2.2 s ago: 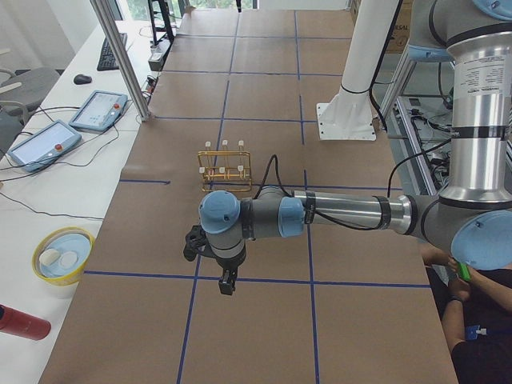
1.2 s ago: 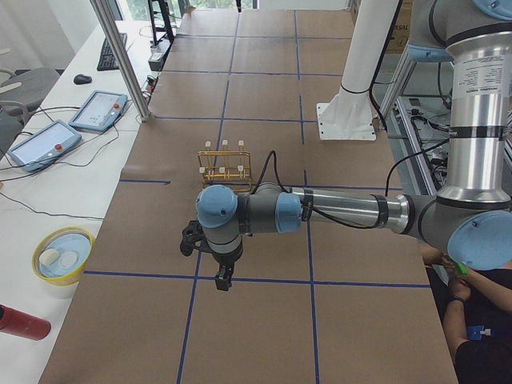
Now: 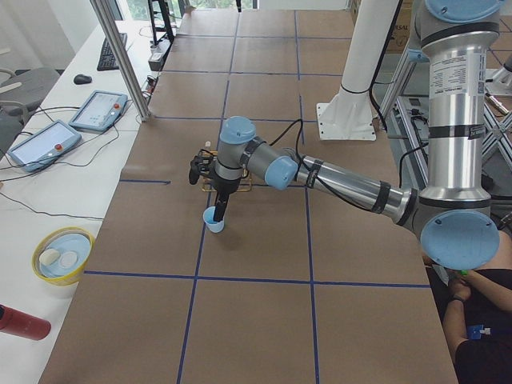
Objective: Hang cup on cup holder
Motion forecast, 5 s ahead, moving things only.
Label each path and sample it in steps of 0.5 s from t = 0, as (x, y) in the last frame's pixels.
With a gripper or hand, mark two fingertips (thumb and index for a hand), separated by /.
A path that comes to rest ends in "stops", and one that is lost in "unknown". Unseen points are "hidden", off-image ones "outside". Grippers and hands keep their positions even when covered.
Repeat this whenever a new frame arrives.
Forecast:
human hand on the right: (459, 266)/(450, 267) (458, 263)/(448, 265) (457, 261)/(446, 264) (456, 258)/(445, 262) (454, 255)/(443, 259) (453, 253)/(442, 256) stops
robot's left gripper: (217, 220)/(221, 199) (229, 216)/(228, 196) (235, 216)/(230, 197) (228, 218)/(222, 198) (228, 221)/(223, 202) (227, 225)/(223, 206) (221, 225)/(217, 206) (219, 230)/(214, 211) (218, 232)/(214, 213) stops

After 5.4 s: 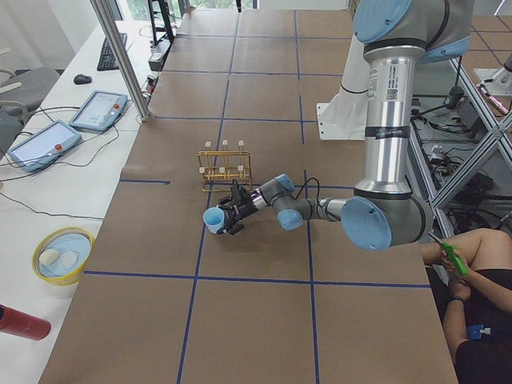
light blue cup: (214, 220) (212, 221) (211, 221) (209, 215) (214, 196) (219, 177) (224, 158) (225, 149) stops
human hand on the right: (452, 250)/(442, 254) (452, 250)/(442, 254) (452, 251)/(443, 254) (455, 255)/(444, 260) (456, 258)/(445, 262) (458, 260)/(447, 264) (459, 263)/(448, 265) (459, 263)/(447, 265) (456, 258)/(446, 261) (454, 254)/(444, 257) (452, 250)/(442, 254)
robot's left gripper: (217, 233)/(212, 214) (215, 236)/(210, 218) (209, 233)/(205, 219) (207, 228)/(204, 212) (218, 213)/(217, 194) (224, 180)/(221, 162) (223, 159)/(216, 147) (224, 145)/(214, 143) (223, 146)/(212, 151) (221, 149)/(213, 160) (224, 146)/(217, 159)

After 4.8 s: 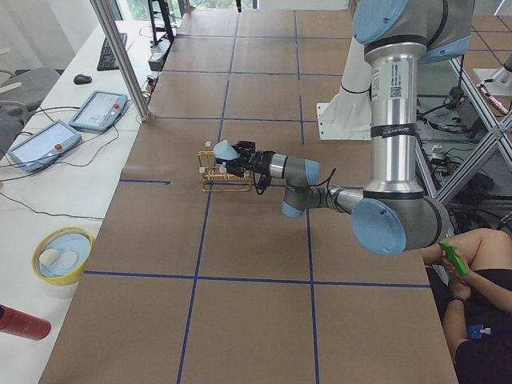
light blue cup: (226, 152) (227, 152) (229, 153) (231, 155) (233, 157) (236, 163) (239, 170) (242, 176) (242, 176) (242, 176) hidden
human hand on the right: (452, 250)/(442, 254) (452, 250)/(442, 254) (452, 250)/(442, 254) (452, 250)/(442, 254) (452, 250)/(442, 254) (452, 250)/(442, 254) (452, 250)/(442, 254) (452, 251)/(443, 255) (455, 256)/(445, 260) (457, 260)/(446, 263) (458, 263)/(448, 265)
robot's left gripper: (223, 147)/(216, 160) (224, 147)/(218, 159) (227, 149)/(221, 161) (228, 151)/(223, 163) (229, 152)/(223, 164) (230, 152)/(225, 164) (234, 149)/(226, 166) (242, 143)/(231, 157) (240, 142)/(226, 142) (227, 157)/(213, 147) (203, 177)/(189, 158)

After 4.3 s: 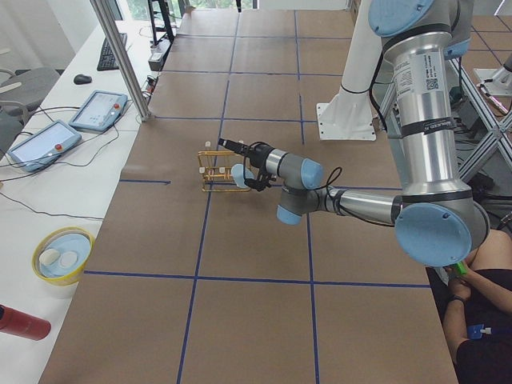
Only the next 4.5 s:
robot's left gripper: (234, 148)/(219, 142) (215, 169)/(201, 153) (189, 193)/(175, 168) (188, 226)/(177, 198) (197, 260)/(193, 231) (211, 290)/(213, 260) (228, 299)/(236, 270) stops

